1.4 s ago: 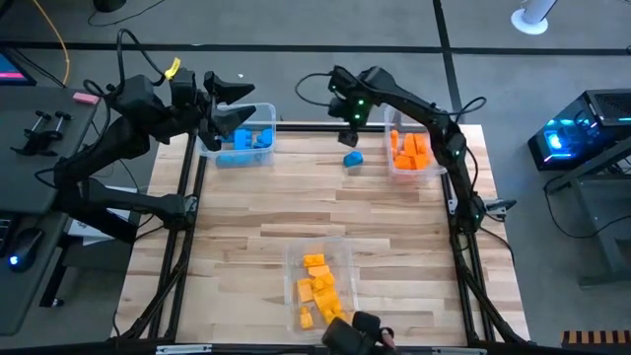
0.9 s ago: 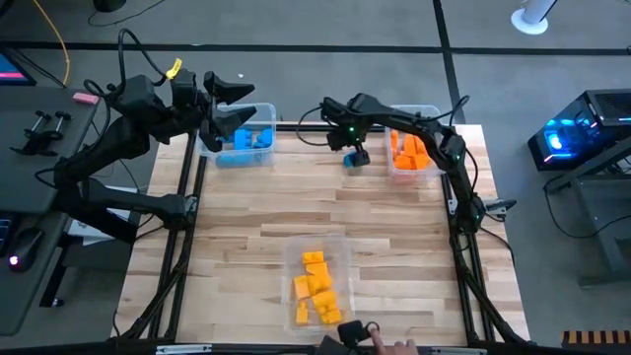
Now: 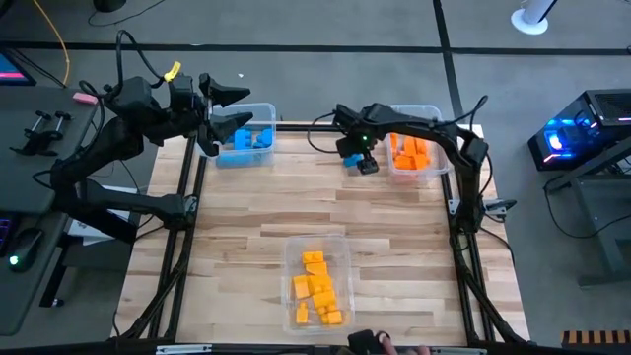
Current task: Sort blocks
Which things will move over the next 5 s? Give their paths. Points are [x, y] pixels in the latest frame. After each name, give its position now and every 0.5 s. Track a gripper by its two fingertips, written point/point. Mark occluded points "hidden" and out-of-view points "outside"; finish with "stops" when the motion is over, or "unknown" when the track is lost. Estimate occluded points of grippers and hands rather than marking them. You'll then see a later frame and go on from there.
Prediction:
blue block: [353, 159] hidden [350, 160] [333, 149] [276, 127] [250, 123] [251, 132] [252, 141] stops
robot's left gripper: [251, 92]/[253, 113] [251, 92]/[253, 111] [251, 92]/[253, 111] [243, 76]/[245, 99] [247, 83]/[247, 104] [251, 97]/[245, 117] [255, 115]/[249, 136] [271, 165]/[264, 174] [245, 173]/[245, 173] stops
robot's right gripper: [360, 166]/[356, 149] [361, 165]/[354, 148] [356, 170]/[350, 158] [335, 155]/[334, 147] [272, 130]/[276, 123] [244, 126]/[250, 119] [250, 109]/[259, 95] [321, 129]/[321, 128] [364, 146]/[364, 146] [381, 197]/[381, 197] [381, 195]/[381, 195]

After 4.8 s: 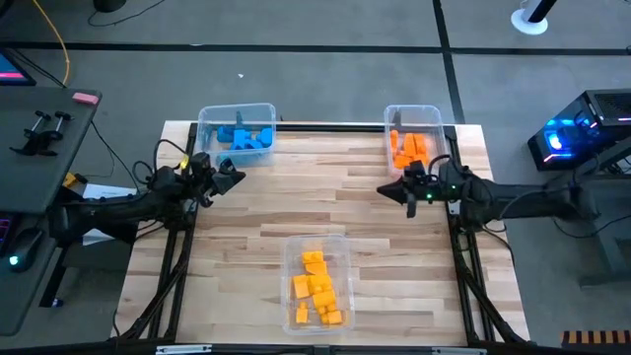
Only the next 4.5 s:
robot's left gripper: [246, 176]/[246, 176] [250, 178]/[250, 178] [249, 188]/[249, 188] [246, 192]/[246, 192] [245, 203]/[245, 203] [242, 226]/[241, 226] stops
robot's right gripper: [376, 189]/[376, 189] [387, 196]/[387, 196] [386, 205]/[386, 205] [399, 192]/[399, 192] [397, 195]/[397, 195] stops

